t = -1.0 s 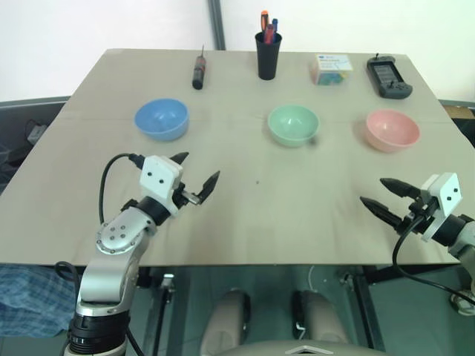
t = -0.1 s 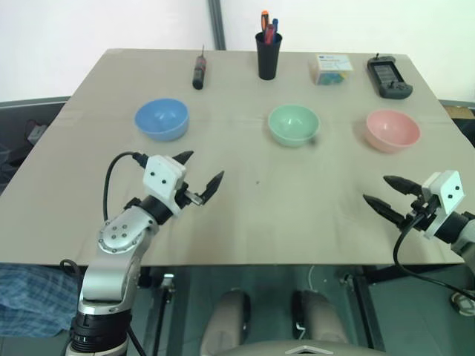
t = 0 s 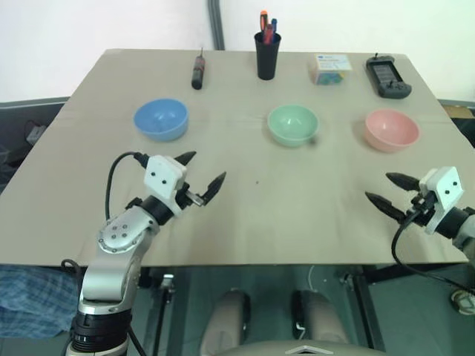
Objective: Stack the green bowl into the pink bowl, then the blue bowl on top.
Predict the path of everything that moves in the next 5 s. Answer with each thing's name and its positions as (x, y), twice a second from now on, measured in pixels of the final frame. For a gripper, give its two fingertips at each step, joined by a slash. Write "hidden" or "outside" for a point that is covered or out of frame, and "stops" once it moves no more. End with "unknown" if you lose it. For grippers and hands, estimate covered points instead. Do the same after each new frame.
pink bowl: (392, 131) (390, 130) (389, 129) (396, 121) (346, 145) (292, 172) (263, 188) stops
green bowl: (293, 125) (292, 125) (288, 125) (288, 125) (288, 125) (288, 125) (287, 125) (286, 125) (286, 125) (294, 121) (282, 124)
blue bowl: (162, 119) (159, 120) (154, 121) stops
left gripper: (196, 152)/(226, 172) (221, 152)/(247, 175) (242, 152)/(265, 177) (243, 153)/(266, 179) (224, 158)/(246, 185) (200, 164)/(222, 192) (185, 158)/(208, 184) (175, 136)/(202, 157) (168, 128)/(197, 148) (176, 131)/(203, 152) (192, 140)/(214, 166)
right gripper: (386, 174)/(364, 192) (388, 153)/(371, 171) (389, 136)/(377, 153) (387, 137)/(383, 144) (346, 160)/(343, 167) (300, 187)/(298, 194) (284, 168)/(286, 192) (297, 115)/(292, 135) (293, 131)/(291, 153) (295, 136)/(292, 143) (287, 144)/(285, 152)

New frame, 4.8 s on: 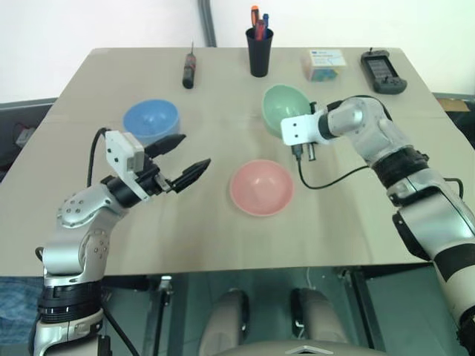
green bowl: (286, 112) (275, 143) (264, 185) stops
blue bowl: (151, 122) (151, 122) (151, 122) (152, 121) (152, 120) (153, 119) (157, 116) (181, 108) (272, 131) (268, 161) (265, 179)
left gripper: (186, 136)/(211, 159) (201, 145)/(218, 175) (204, 152)/(217, 182) (192, 142)/(209, 168) (181, 132)/(201, 154) (175, 127)/(195, 144) (180, 131)/(188, 139) (197, 122)/(205, 128) (268, 152)/(275, 163) (269, 140)/(272, 170) (243, 137)/(251, 174)
right gripper: (289, 128)/(287, 135) (282, 168)/(281, 178) (263, 176)/(278, 211) (286, 141)/(288, 180) (309, 107)/(299, 150) (325, 86)/(308, 131) (330, 85)/(312, 130) (330, 83)/(312, 130) (331, 85)/(312, 131) (332, 93)/(313, 137) (345, 119)/(328, 159)

